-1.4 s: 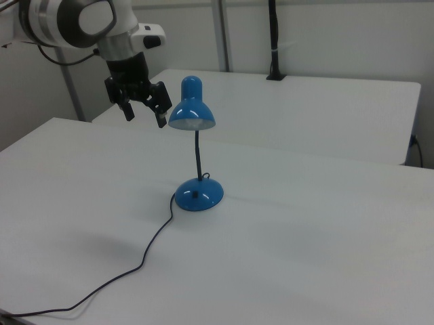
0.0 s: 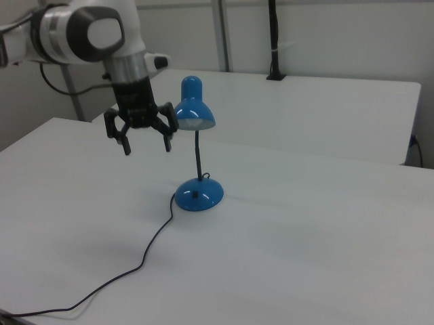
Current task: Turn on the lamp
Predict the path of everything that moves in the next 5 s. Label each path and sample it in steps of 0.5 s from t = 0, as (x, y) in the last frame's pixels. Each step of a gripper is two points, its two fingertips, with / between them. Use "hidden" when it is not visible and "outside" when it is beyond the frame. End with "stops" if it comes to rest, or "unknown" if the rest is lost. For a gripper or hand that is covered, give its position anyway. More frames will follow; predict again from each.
gripper: (168, 150)/(131, 153) (182, 187)/(167, 188) (192, 198)/(192, 198) (200, 197)/(200, 197) (200, 194)/(199, 194) (201, 191)/(201, 191) (199, 192)/(199, 191) (200, 190)/(199, 190) (199, 191)/(198, 190) (191, 198)/(169, 193) (169, 200)/(139, 195)

